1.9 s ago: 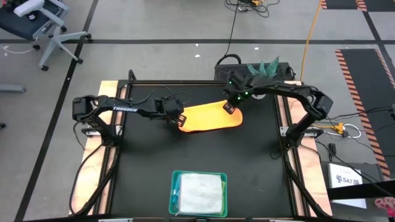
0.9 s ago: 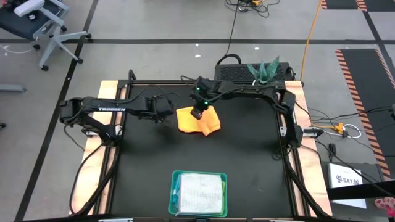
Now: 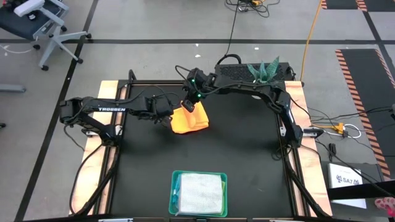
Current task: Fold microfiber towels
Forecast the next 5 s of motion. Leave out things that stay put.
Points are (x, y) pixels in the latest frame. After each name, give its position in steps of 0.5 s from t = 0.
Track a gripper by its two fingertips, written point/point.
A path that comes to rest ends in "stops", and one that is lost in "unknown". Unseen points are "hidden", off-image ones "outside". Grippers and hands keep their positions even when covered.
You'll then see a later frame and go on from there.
robot's left gripper: (155, 110)/(161, 114) (155, 111)/(161, 114) (156, 111)/(161, 114) (157, 110)/(162, 114) (175, 105)/(177, 112) (184, 111)/(183, 117) (185, 111)/(184, 117) (182, 115)/(181, 120) (180, 120)/(179, 123) (174, 127)/(174, 128) (173, 126)/(173, 127)
robot's right gripper: (182, 103)/(182, 103) (182, 107)/(182, 107) (180, 109)/(181, 106) (178, 109)/(179, 105) (208, 91)/(209, 86) (219, 89)/(221, 84) (221, 97)/(224, 92) (220, 91)/(222, 86) stops

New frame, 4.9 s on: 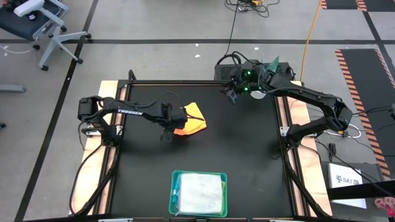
robot's left gripper: (173, 126)/(173, 127) (168, 128)/(168, 129) (163, 122)/(164, 122) (167, 120)/(168, 121) (165, 117)/(166, 117) (163, 117)/(168, 118) (165, 120)/(171, 121) (165, 119)/(171, 120) (171, 115)/(172, 116) (171, 106)/(171, 106) (170, 108)/(172, 108)
robot's right gripper: (220, 90)/(222, 85) (219, 92)/(221, 87) (208, 105)/(209, 100) (203, 114)/(204, 109) stops

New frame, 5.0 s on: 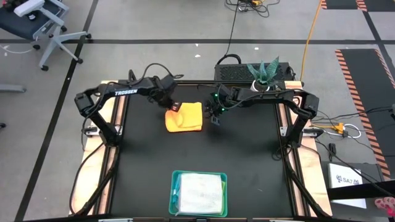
orange microfiber towel: (184, 117) (184, 117) (184, 117) (182, 118) (174, 123) (174, 123) (174, 123) (176, 121) (183, 120) (204, 117) (209, 117)
robot's left gripper: (170, 108)/(172, 108) (167, 101)/(170, 102) (179, 101)/(182, 102) (177, 115)/(179, 116) (160, 123)/(160, 123) (159, 119)/(160, 119) (160, 119)/(160, 119) (160, 119)/(160, 120) (177, 120)/(178, 120) (188, 122)/(189, 123) (187, 128)/(188, 129)
robot's right gripper: (204, 117)/(204, 111) (204, 117)/(204, 112) (202, 116)/(203, 111) (202, 116)/(203, 112) (202, 116)/(203, 112) (202, 119)/(202, 116) (190, 124)/(190, 124) (188, 126)/(188, 126) (201, 124)/(201, 124) (220, 123)/(220, 123) (225, 123)/(225, 123)

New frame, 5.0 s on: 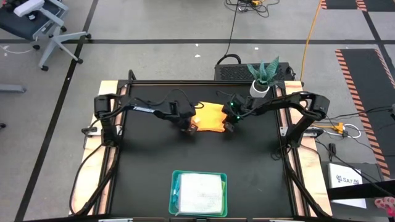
robot's left gripper: (187, 128)/(188, 129) (197, 113)/(197, 113) (199, 126)/(200, 126) (190, 130)/(190, 130) (190, 113)/(191, 113) (196, 106)/(197, 108) (197, 110)/(199, 111) (196, 107)/(198, 108) (195, 105)/(197, 106) (196, 106)/(197, 108) (195, 108)/(199, 110)

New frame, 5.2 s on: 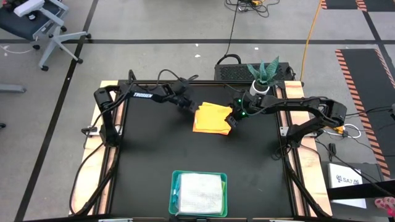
orange microfiber towel: (213, 118) (213, 118) (213, 118) (213, 117) (212, 116) (213, 116) (211, 115) (208, 114) (204, 113) (205, 115) (205, 119)
robot's left gripper: (194, 106)/(199, 109) (193, 109)/(199, 111) (200, 109)/(205, 110) (202, 103)/(204, 103) (203, 101)/(203, 101) (204, 103)/(205, 103) (204, 103)/(204, 103) (204, 103)/(204, 103) (204, 103)/(204, 103) (204, 103)/(204, 103) (207, 109)/(207, 109)
robot's right gripper: (224, 120)/(225, 118) (224, 120)/(225, 118) (224, 119)/(225, 118) (224, 119)/(225, 118) (226, 121)/(227, 119) (232, 116)/(236, 114) (225, 118)/(230, 115) (220, 114)/(225, 112) (216, 115)/(218, 114) (217, 117)/(217, 117) (216, 119)/(216, 119)

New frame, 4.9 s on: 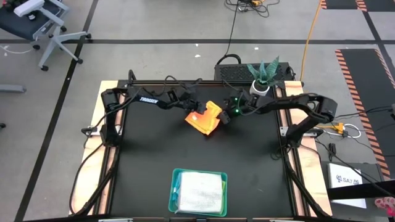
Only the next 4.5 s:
orange microfiber towel: (205, 118) (202, 124) (194, 127) (183, 148) (183, 171) (181, 182) (176, 184) (170, 183) (169, 192) (186, 191)
robot's left gripper: (207, 109)/(207, 109) (207, 107)/(207, 107) (192, 112)/(192, 112) (183, 131)/(183, 131) (178, 155)/(178, 155) (180, 167)/(180, 167) (177, 163)/(177, 163) (170, 161)/(170, 161) (167, 172)/(167, 172) (180, 177)/(180, 177)
robot's right gripper: (216, 117)/(216, 117) (211, 124)/(211, 124) (205, 124)/(205, 124) (190, 146)/(190, 146) (193, 171)/(193, 171) (190, 181)/(190, 181) (181, 188)/(181, 188) (177, 187)/(177, 187) (177, 193)/(177, 193) (209, 190)/(209, 190)

